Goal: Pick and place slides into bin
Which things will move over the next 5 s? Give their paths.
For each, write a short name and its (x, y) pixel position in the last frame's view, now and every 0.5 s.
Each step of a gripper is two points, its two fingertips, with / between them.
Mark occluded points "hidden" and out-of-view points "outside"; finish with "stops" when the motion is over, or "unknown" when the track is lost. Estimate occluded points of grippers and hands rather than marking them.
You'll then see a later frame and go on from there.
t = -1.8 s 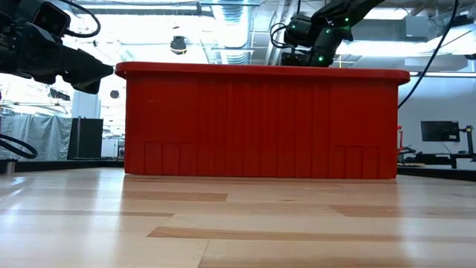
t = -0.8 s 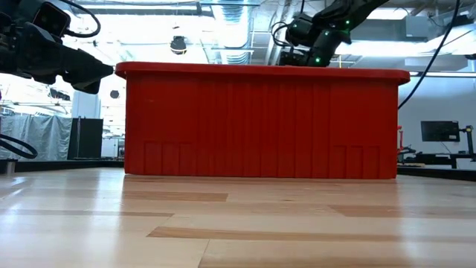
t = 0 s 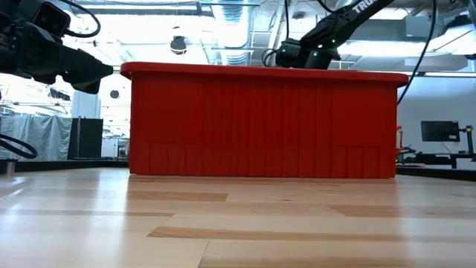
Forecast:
robot's right gripper: (289, 131)/(289, 131) (295, 122)/(295, 122) stops

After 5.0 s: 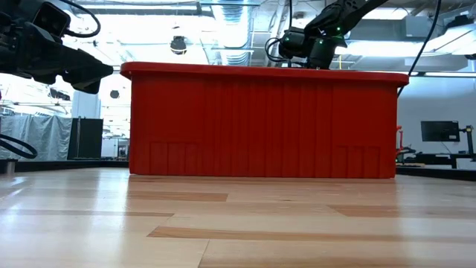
robot's right gripper: (295, 123)/(294, 123) (295, 123)/(294, 123) (295, 123)/(294, 123) (292, 97)/(291, 97) (291, 53)/(292, 53) (312, 40)/(313, 41) (331, 23)/(331, 23) (355, 11)/(354, 12) (385, 26)/(384, 27) outside outside

